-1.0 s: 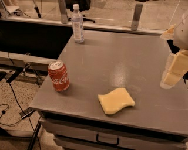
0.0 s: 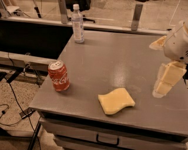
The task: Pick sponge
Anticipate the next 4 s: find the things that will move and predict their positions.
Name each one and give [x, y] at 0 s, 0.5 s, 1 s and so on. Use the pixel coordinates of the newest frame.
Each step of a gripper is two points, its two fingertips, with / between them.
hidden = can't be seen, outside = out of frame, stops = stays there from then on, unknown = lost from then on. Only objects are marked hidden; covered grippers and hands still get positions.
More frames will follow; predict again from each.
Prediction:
yellow sponge: [116, 101] [116, 101] [116, 101] [116, 101] [116, 102] [116, 103] [117, 108] [117, 107] [118, 103]
robot gripper: [150, 47]/[157, 96] [138, 62]/[149, 109] [127, 73]/[141, 119] [120, 79]/[134, 121] [115, 87]/[125, 118] [116, 93]/[121, 112] [118, 100]/[123, 116] [117, 99]/[123, 115] [119, 94]/[125, 111]

